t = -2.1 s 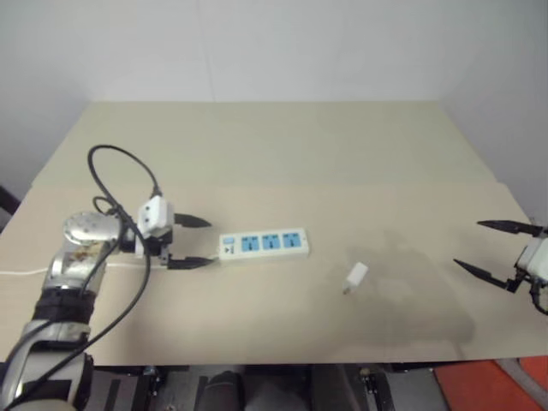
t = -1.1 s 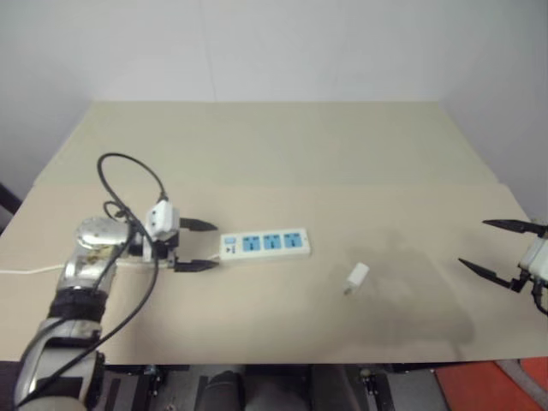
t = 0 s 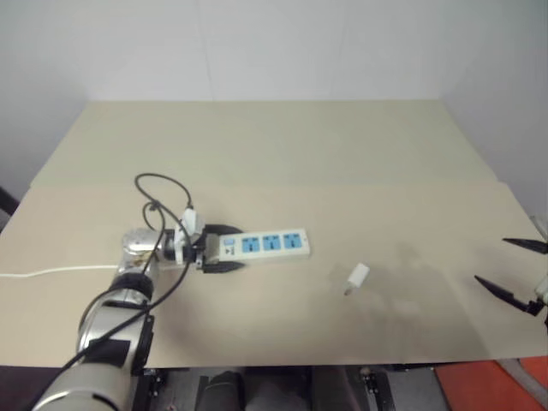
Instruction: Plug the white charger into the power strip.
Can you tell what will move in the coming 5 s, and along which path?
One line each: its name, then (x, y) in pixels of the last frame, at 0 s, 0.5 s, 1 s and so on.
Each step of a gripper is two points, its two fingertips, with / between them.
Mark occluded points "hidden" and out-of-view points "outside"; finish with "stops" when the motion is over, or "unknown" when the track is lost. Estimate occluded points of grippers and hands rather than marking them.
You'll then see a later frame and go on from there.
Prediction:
white power strip with blue sockets: (265, 245) (265, 245) (265, 244) (265, 242) (270, 246) (278, 249) (281, 251) (286, 253) stops
white charger: (356, 277) (356, 277) (356, 277) (356, 276) (360, 278) (372, 285) (369, 283) (367, 282) (363, 279) stops
left gripper: (244, 231)/(246, 265) (244, 230)/(247, 263) (240, 231)/(244, 263) (237, 233)/(243, 260) (242, 235)/(246, 264) (250, 235)/(253, 265) (253, 236)/(256, 266) (258, 238)/(259, 268) stops
right gripper: (502, 239)/(474, 276) (512, 232)/(485, 272) (506, 232)/(482, 272) (492, 223)/(469, 261) (439, 185)/(434, 219) (387, 186)/(425, 202) (382, 220)/(423, 238) (357, 250)/(396, 269) (343, 265)/(380, 285) stops

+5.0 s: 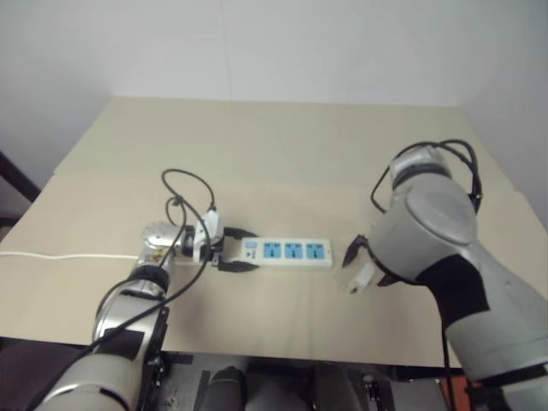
white charger: (363, 279) (364, 278) (379, 244) (392, 177) (362, 155) (327, 169) (291, 184) (266, 205) (264, 215) (269, 226) (270, 232)
right gripper: (342, 267)/(377, 285) (354, 273)/(371, 282) (372, 238)/(386, 246) (389, 170)/(393, 178) (367, 147)/(355, 157) (333, 160)/(322, 172) (300, 172)/(288, 187) (271, 193)/(262, 208) (268, 201)/(259, 218) (274, 214)/(265, 231) (273, 219)/(265, 236)

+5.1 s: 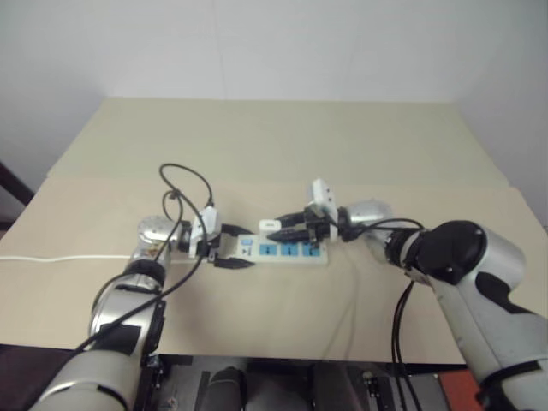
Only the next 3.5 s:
right gripper: (273, 220)/(265, 237) (271, 222)/(264, 239) (268, 224)/(262, 241) (267, 223)/(260, 240) (267, 225)/(260, 242) (270, 226)/(261, 251) (270, 224)/(265, 253) (271, 222)/(268, 255)

